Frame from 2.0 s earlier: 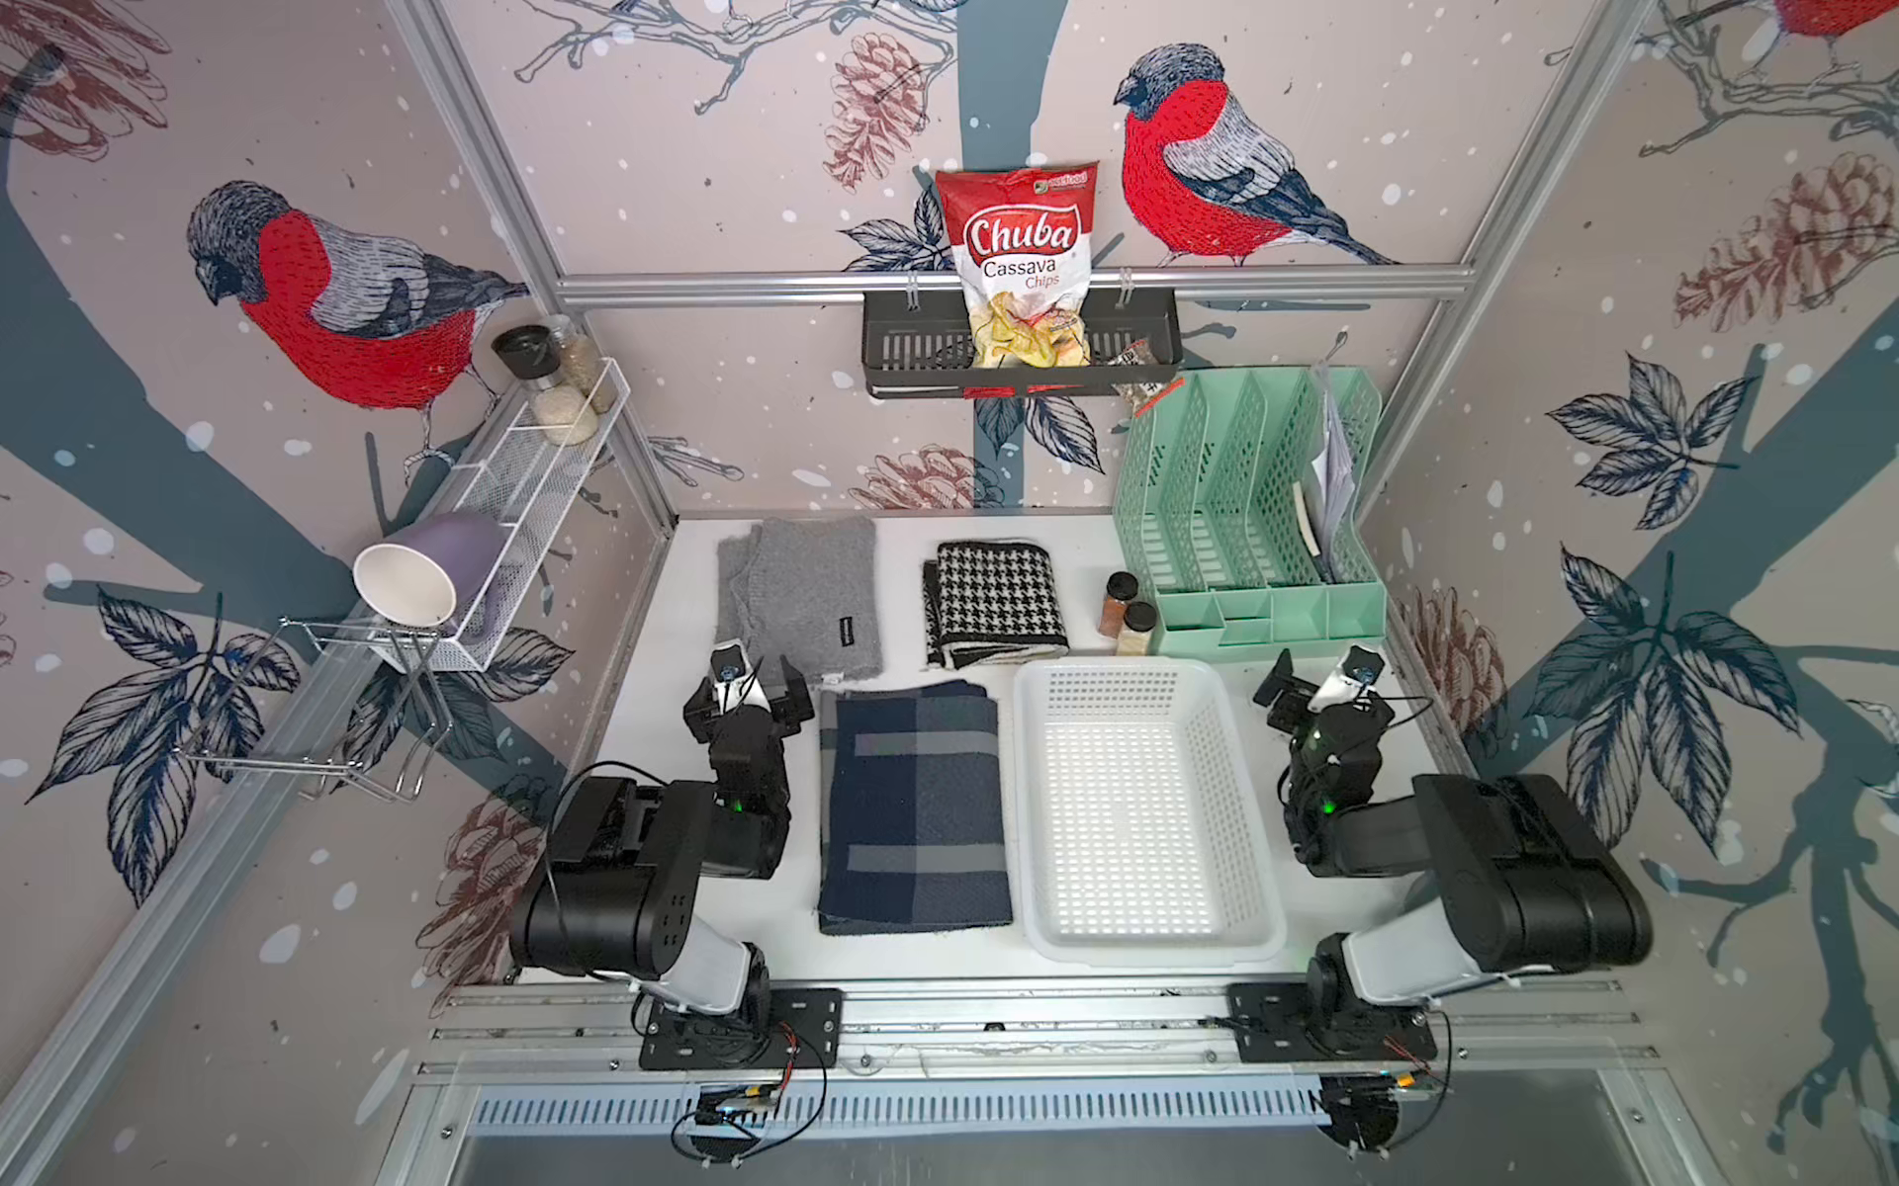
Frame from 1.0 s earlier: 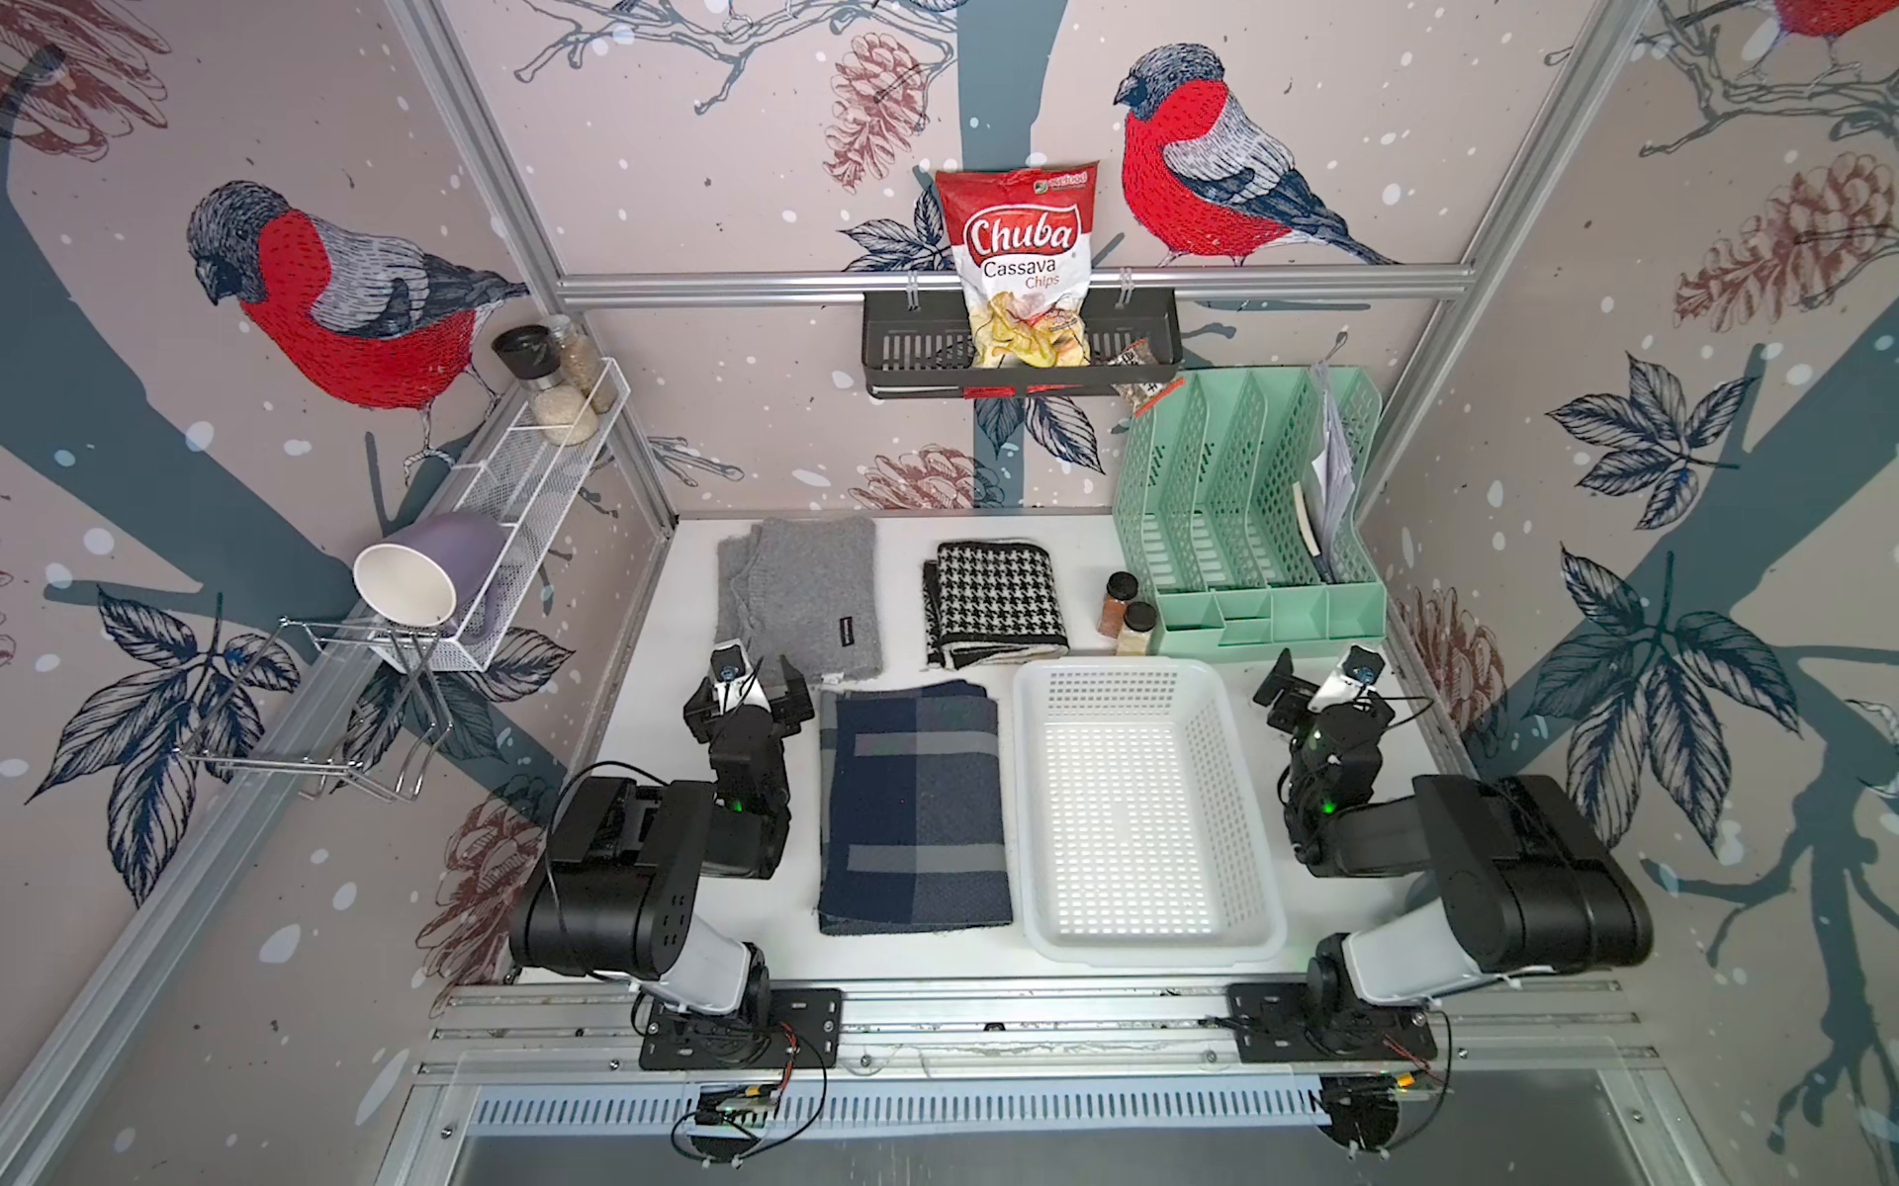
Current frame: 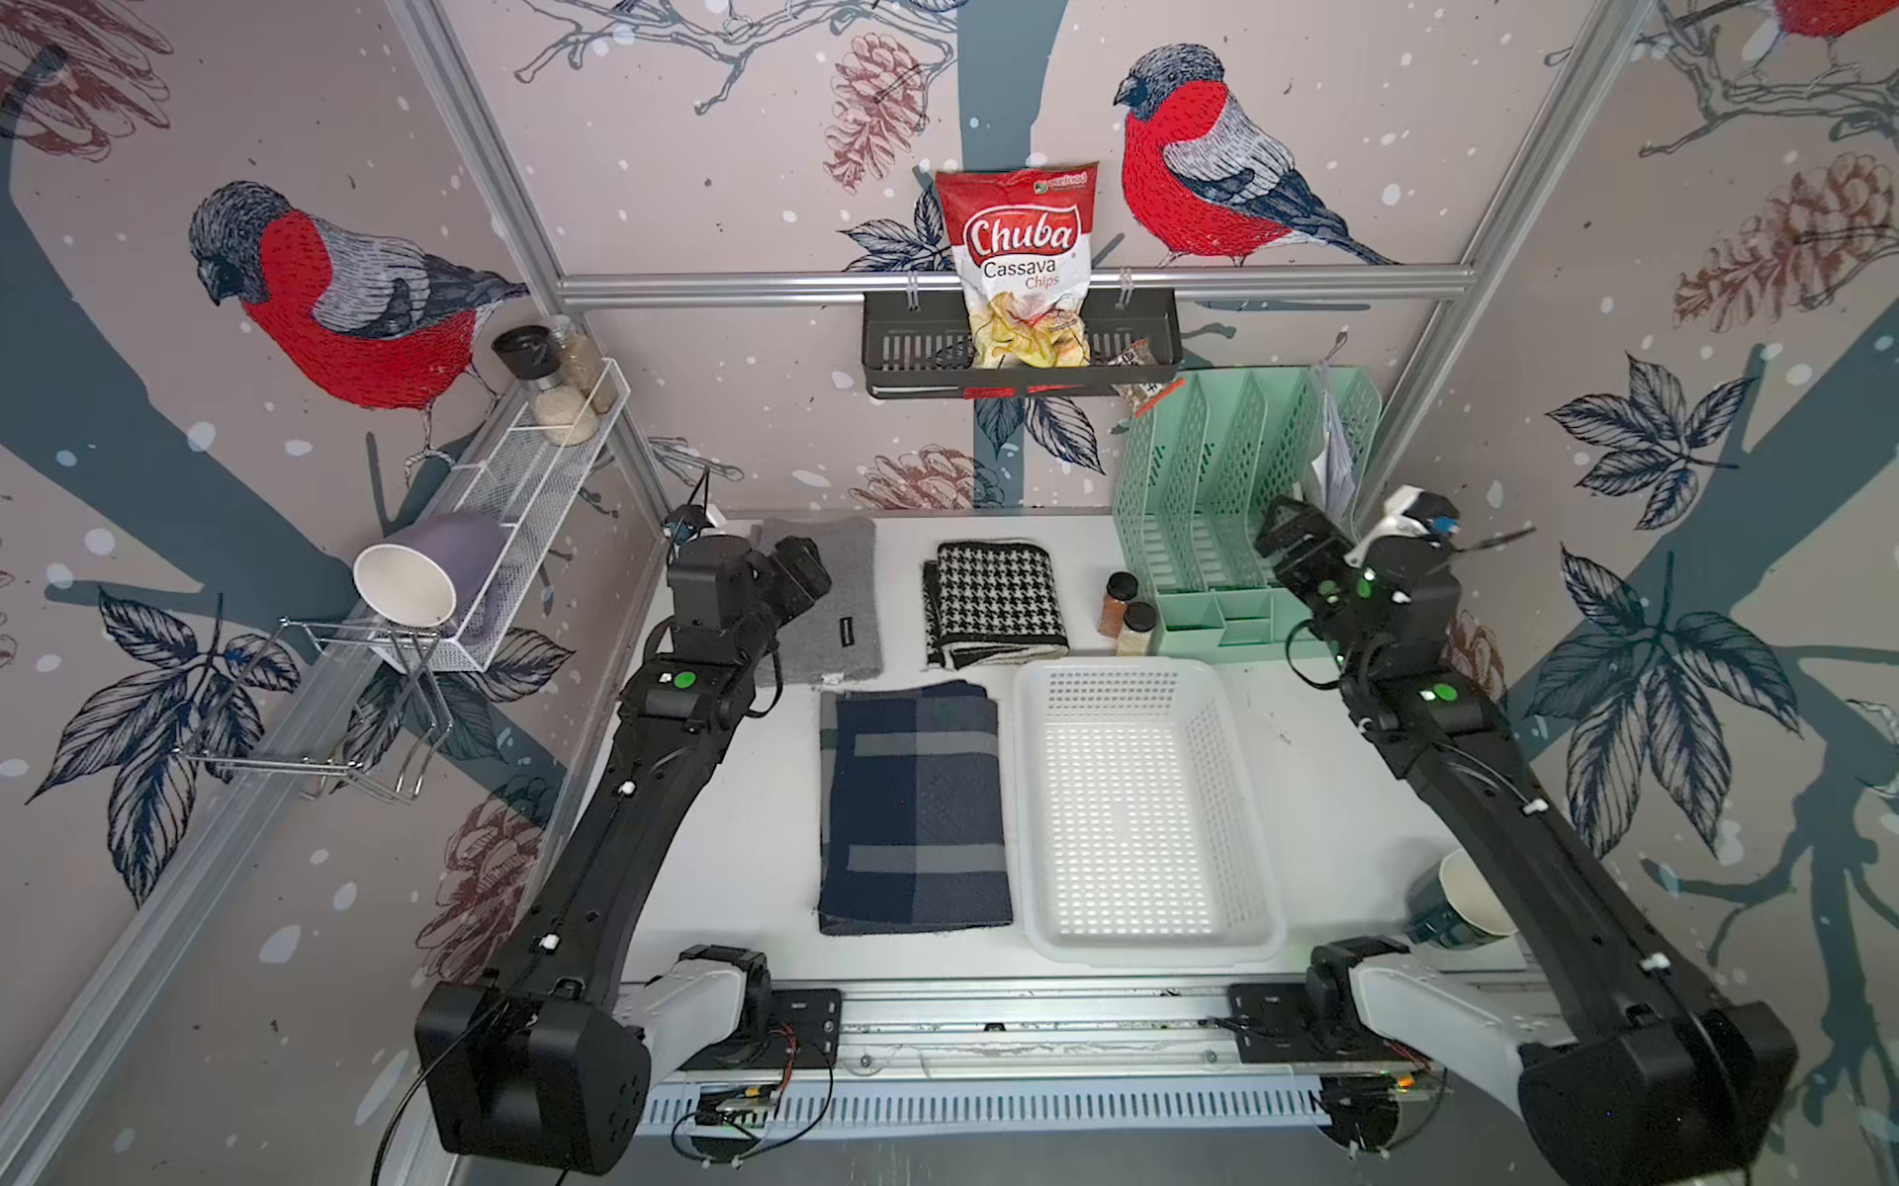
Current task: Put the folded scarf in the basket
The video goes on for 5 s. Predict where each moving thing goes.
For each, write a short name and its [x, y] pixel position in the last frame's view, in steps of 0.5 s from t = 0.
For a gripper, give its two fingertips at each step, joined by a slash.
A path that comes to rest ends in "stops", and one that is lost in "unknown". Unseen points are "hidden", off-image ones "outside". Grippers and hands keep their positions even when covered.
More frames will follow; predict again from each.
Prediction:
white plastic basket: [1142, 806] [1142, 806] [1143, 806] [1145, 806] [1148, 804] [1148, 801] [1175, 773] [1203, 769] stops
robot's left gripper: [755, 577]/[807, 541] [844, 753]/[888, 731] [863, 768]/[906, 747] [860, 763]/[902, 742] [858, 759]/[900, 737] [858, 757]/[900, 734] [859, 754]/[900, 730] [861, 750]/[901, 727] [857, 754]/[901, 728] [851, 753]/[897, 726] [811, 734]/[853, 709]
robot's right gripper: [1283, 500]/[1335, 550] [1022, 688]/[1077, 695] [1005, 763]/[1046, 765] [1018, 769]/[1035, 770] [1027, 751]/[1041, 754] [1069, 681]/[1078, 689] [1171, 659]/[1176, 669] [1194, 668]/[1196, 678] [1193, 674]/[1194, 684] [1190, 654]/[1193, 682] [1198, 605]/[1205, 649]

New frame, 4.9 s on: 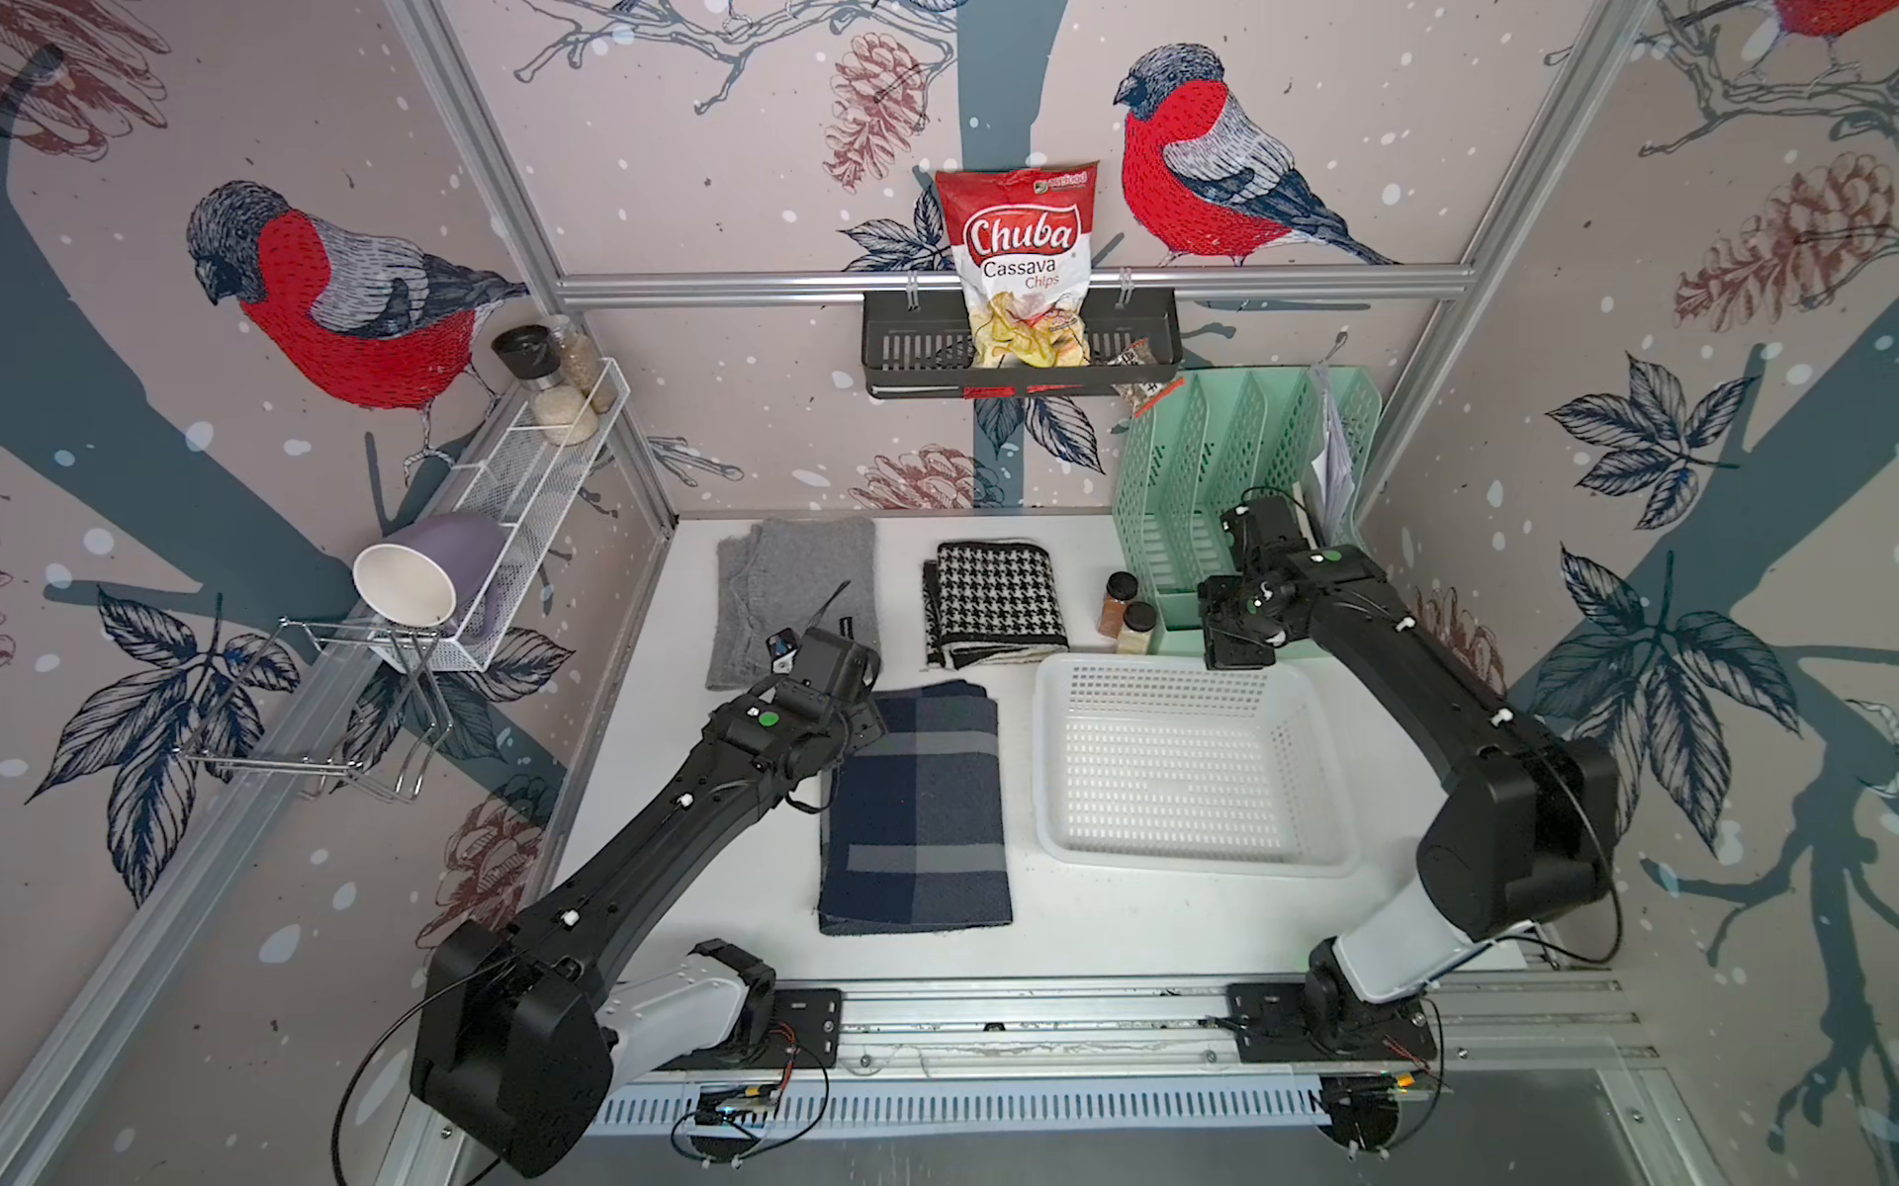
navy plaid scarf: [914, 806] [914, 806] [914, 806] [912, 809] [893, 809] [872, 815] [860, 824] [858, 824] [852, 824] [839, 804] [844, 790]
robot's left gripper: [823, 735]/[867, 710] [798, 723]/[824, 710] [810, 714]/[829, 704] [819, 719]/[821, 718] [771, 739]/[773, 738] [729, 793]/[730, 791] [712, 818]/[716, 804] [722, 759]/[727, 750] [761, 762]/[765, 757] [733, 801]/[736, 797] [730, 830]/[732, 826]
robot's right gripper: [1202, 615]/[1207, 659] [1107, 598]/[1131, 620] [1031, 648]/[1063, 658] [1000, 664]/[1033, 670] [981, 673]/[1013, 676] [924, 738]/[962, 728] [918, 850]/[957, 821] [943, 911]/[978, 875] [952, 900]/[986, 870] [951, 833]/[984, 809] [952, 759]/[983, 740]

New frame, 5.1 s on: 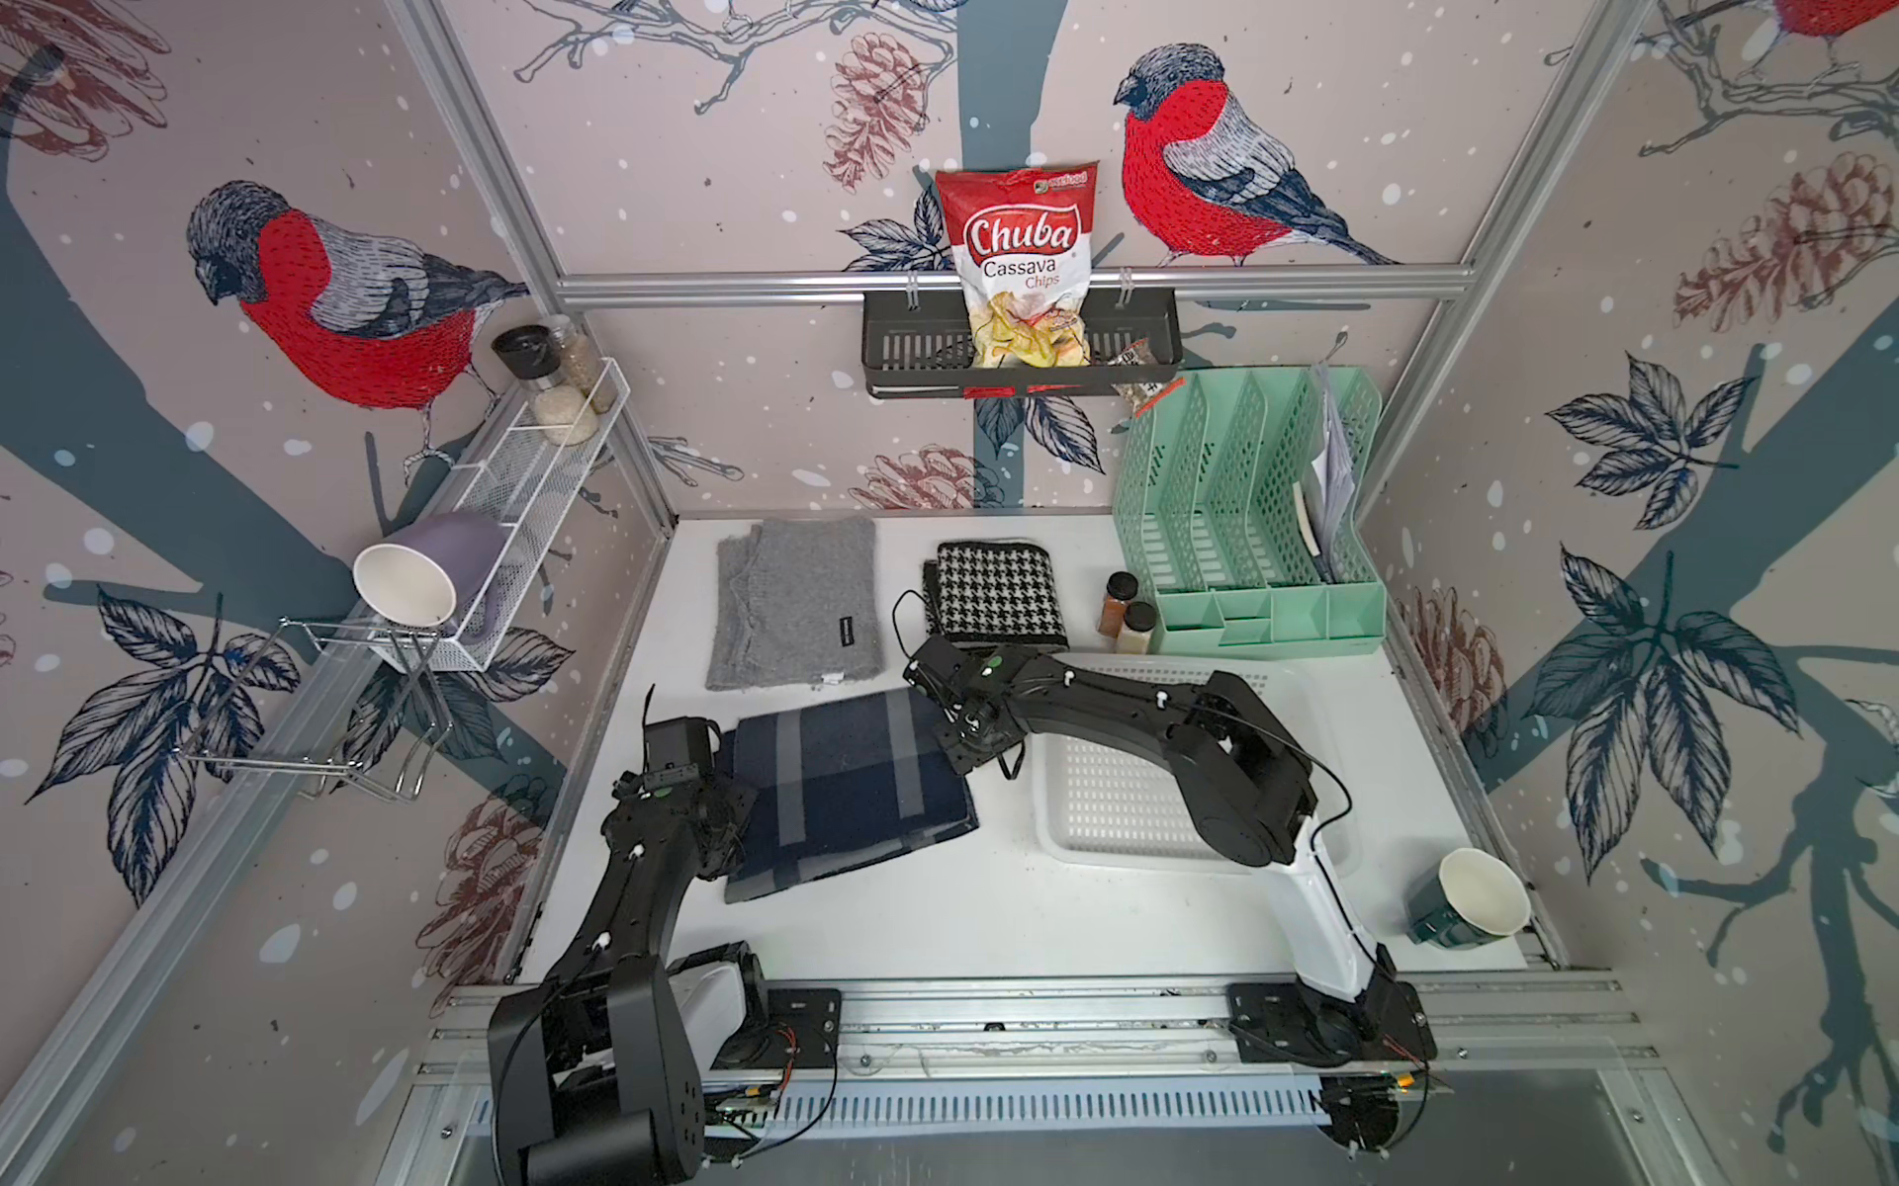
navy plaid scarf: [846, 789] [846, 789] [846, 789] [848, 787] [863, 772] [879, 762] [881, 760] [876, 763] [870, 757] [903, 737] [984, 731]
robot's left gripper: [729, 828]/[731, 824] [691, 794]/[716, 758] [693, 799]/[728, 750] [696, 799]/[731, 752] [724, 796]/[758, 753] [763, 796]/[790, 764] [789, 775]/[801, 760] [791, 765]/[794, 761] [789, 749]/[792, 745] [815, 718]/[819, 714] [913, 693]/[917, 690]
robot's right gripper: [956, 756]/[987, 738] [935, 737]/[980, 725] [920, 756]/[962, 755] [912, 760]/[931, 760] [950, 735]/[954, 736] [962, 727]/[967, 727] [959, 729]/[963, 729] [953, 736]/[958, 736] [944, 727]/[949, 727] [960, 708]/[965, 709] [1050, 699]/[1056, 700]

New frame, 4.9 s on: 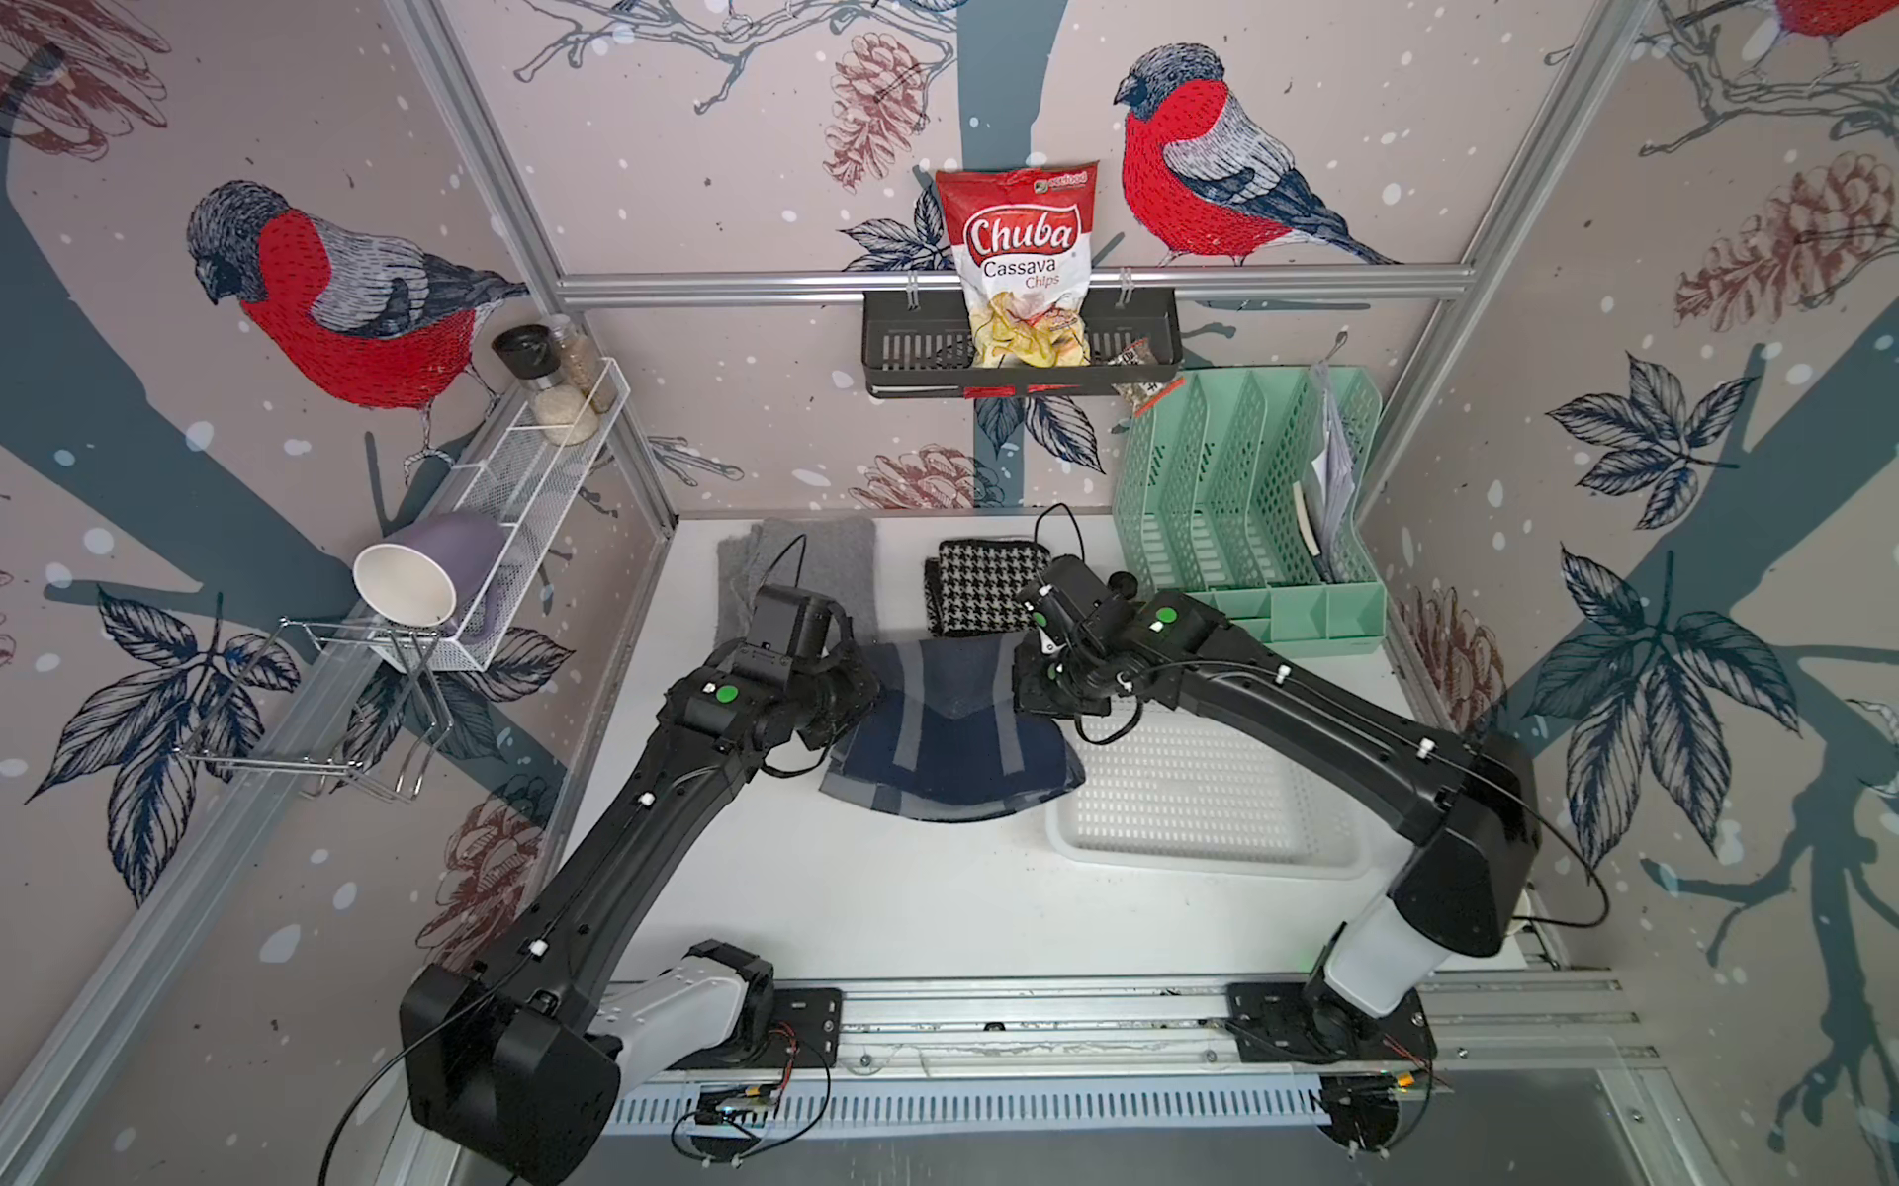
navy plaid scarf: [949, 729] [1080, 735] [1184, 762] stops
robot's left gripper: [879, 691]/[883, 687] [1003, 696]/[1007, 693] [1105, 721]/[1110, 719] [1111, 738]/[1116, 736] [1105, 745]/[1110, 743] [1098, 753]/[1103, 752] [1095, 726]/[1124, 718] [1112, 735]/[1121, 733] [1092, 713]/[1116, 707] [870, 649]/[885, 636] [718, 646]/[726, 635]
robot's right gripper: [1019, 697]/[1024, 697] [1151, 708]/[1157, 710] [1255, 741]/[1261, 743] [1270, 753]/[1277, 756] [1268, 766]/[1274, 769] [1271, 774]/[1280, 779] [1261, 714]/[1319, 747] [1261, 724]/[1293, 741] [1214, 697]/[1259, 720] [1166, 667]/[1206, 683] [1138, 664]/[1177, 677]

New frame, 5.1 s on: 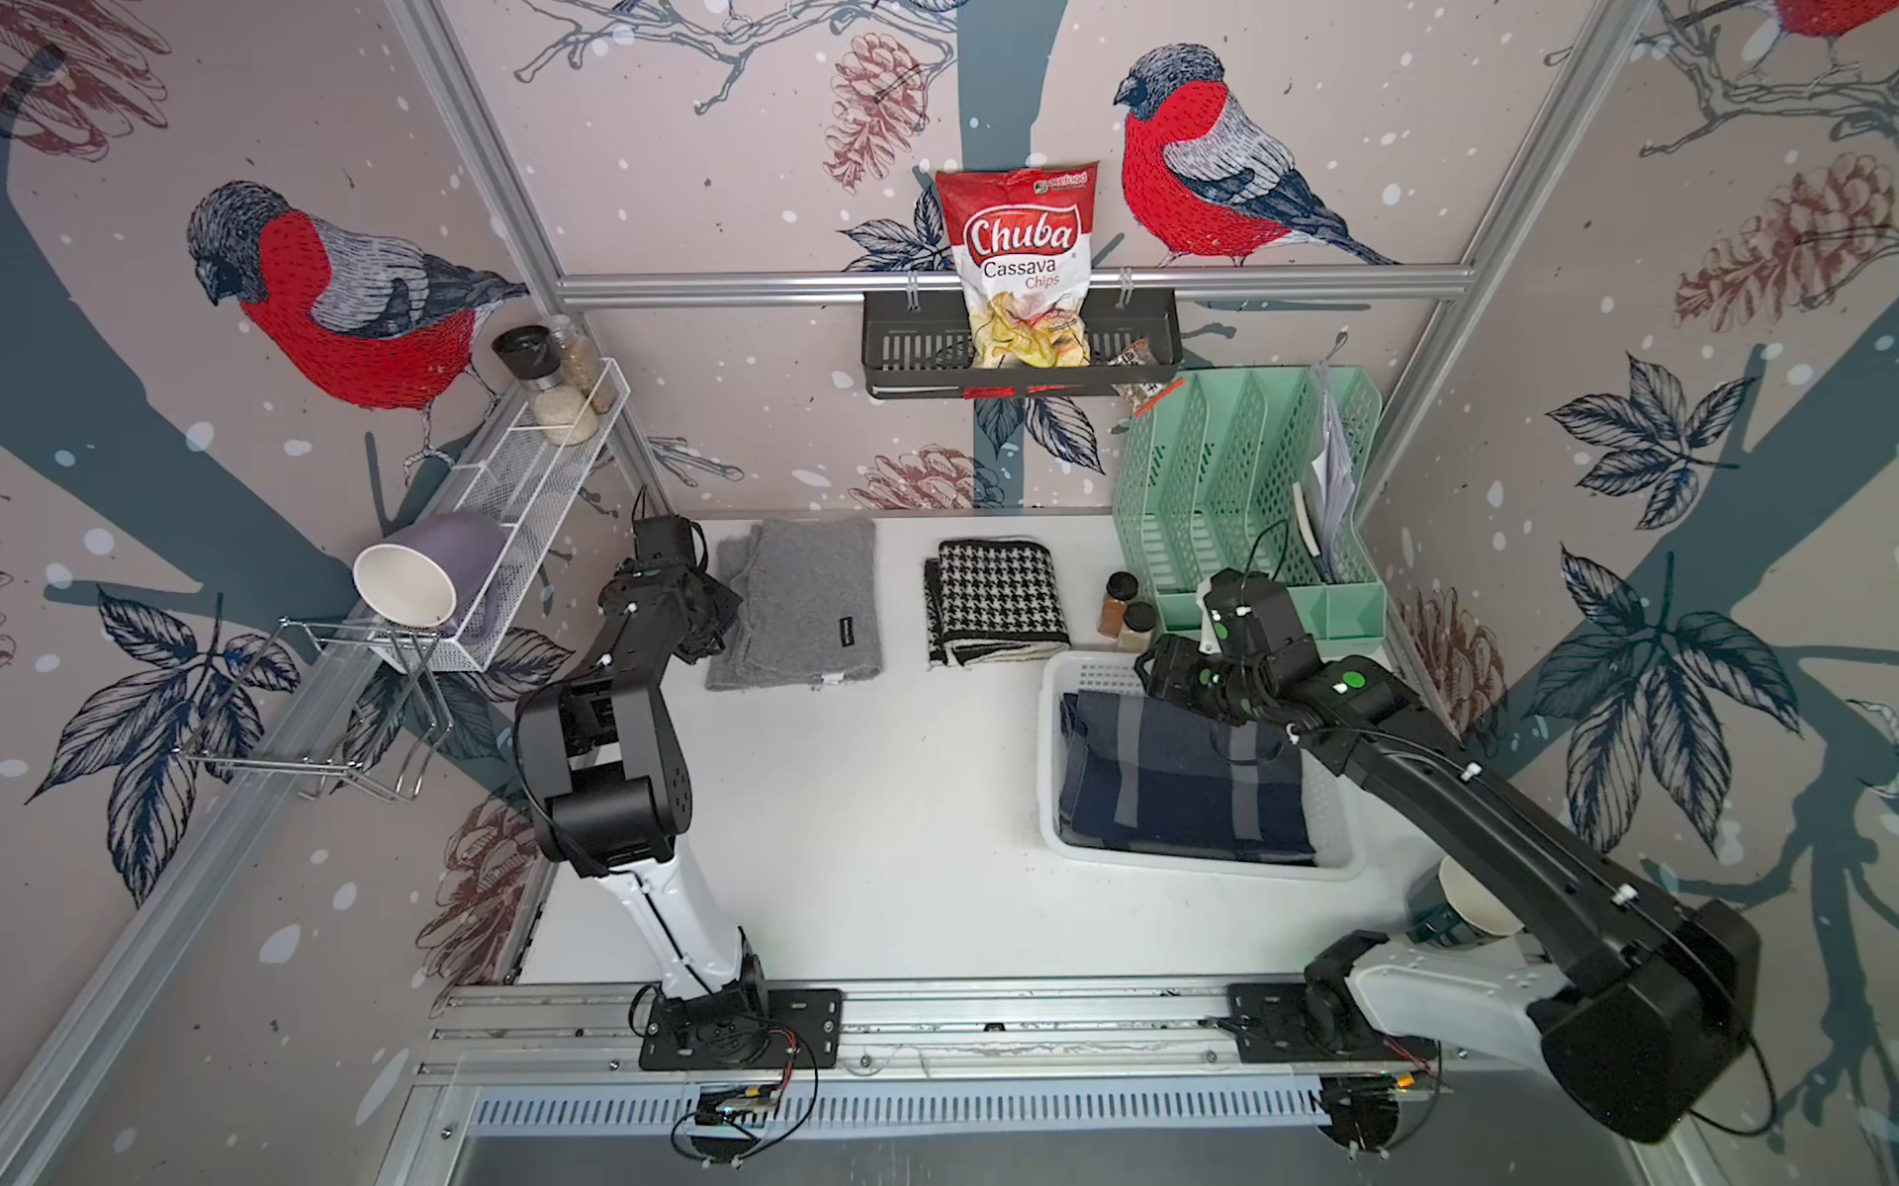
gray scarf: [795, 602] [795, 602] [795, 602] [797, 619] [793, 656] [785, 709] [796, 737] [818, 761] [840, 780] stops
robot's left gripper: [711, 631]/[720, 619] [704, 622]/[719, 605] [722, 610]/[730, 602] [726, 629]/[727, 627] [721, 708]/[722, 707] [756, 789]/[757, 786] [806, 814]/[807, 811] [841, 842]/[842, 840] [877, 845]/[878, 842] [884, 838]/[902, 796] [810, 792]/[837, 735]
robot's right gripper: [1138, 663]/[1177, 677] [1136, 661]/[1175, 675] [1135, 665]/[1173, 679] [1119, 664]/[1157, 677] [1066, 676]/[1105, 684] [1005, 704]/[1047, 707] [973, 720]/[1021, 725] [957, 715]/[1006, 719] [955, 710]/[1004, 715] [944, 699]/[998, 704] [922, 698]/[979, 700]

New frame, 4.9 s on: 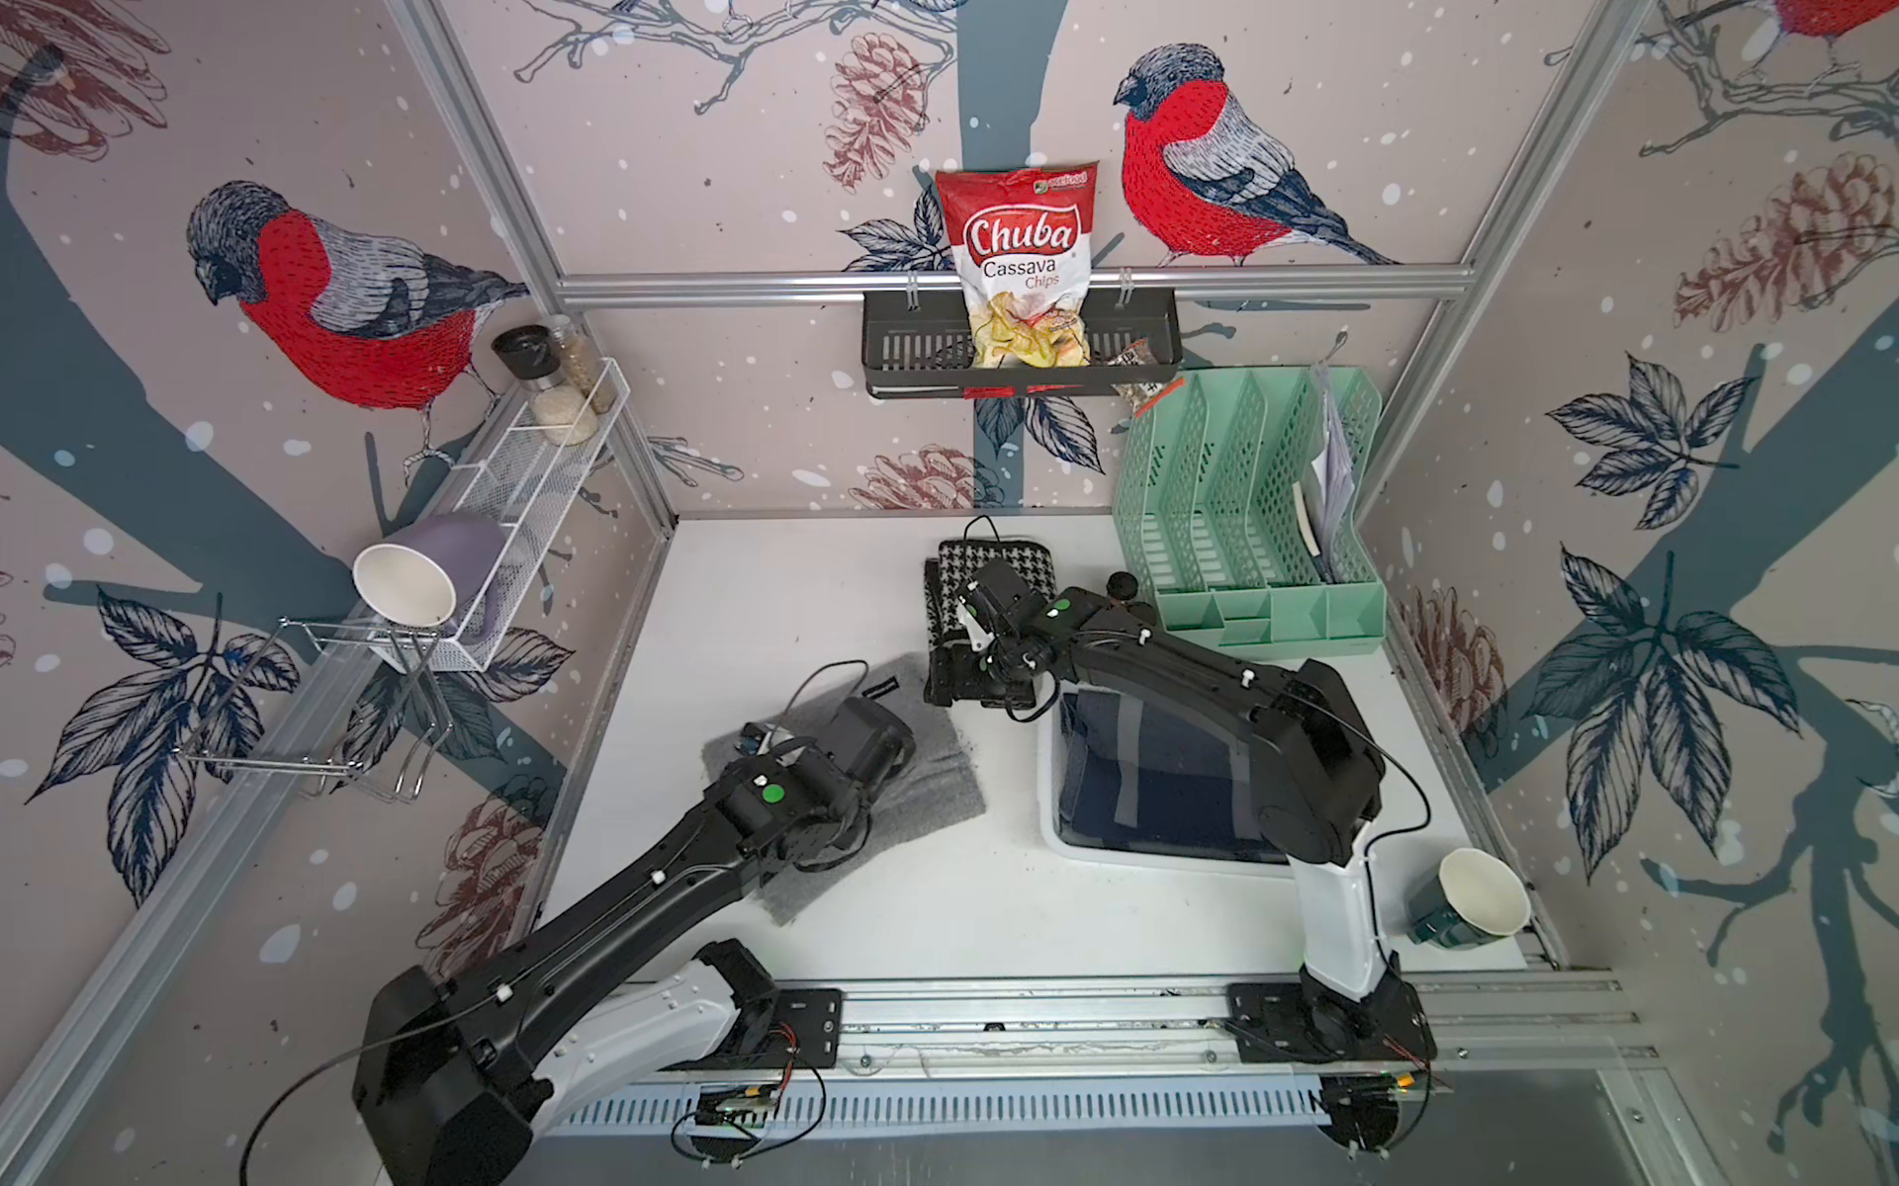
gray scarf: [843, 783] [843, 783] [843, 781] [843, 779] [843, 777] [849, 775] [856, 771] [859, 765] [908, 752] [988, 736] [1068, 720]
robot's left gripper: [847, 799]/[875, 743] [713, 826]/[742, 767] [723, 856]/[750, 800] [734, 822]/[754, 780] [757, 804]/[766, 783] [766, 801]/[768, 797] [765, 789]/[767, 785] [763, 777]/[765, 773] [779, 737]/[781, 733] [858, 691]/[862, 687] [986, 679]/[990, 676]
robot's right gripper: [925, 696]/[981, 699] [912, 712]/[967, 710] [909, 728]/[962, 725] [905, 735]/[950, 733] [902, 739]/[923, 739] [915, 735]/[920, 735] [920, 720]/[926, 721] [922, 714]/[928, 714] [939, 702]/[945, 703] [1009, 692]/[1015, 693] [1130, 690]/[1137, 692]

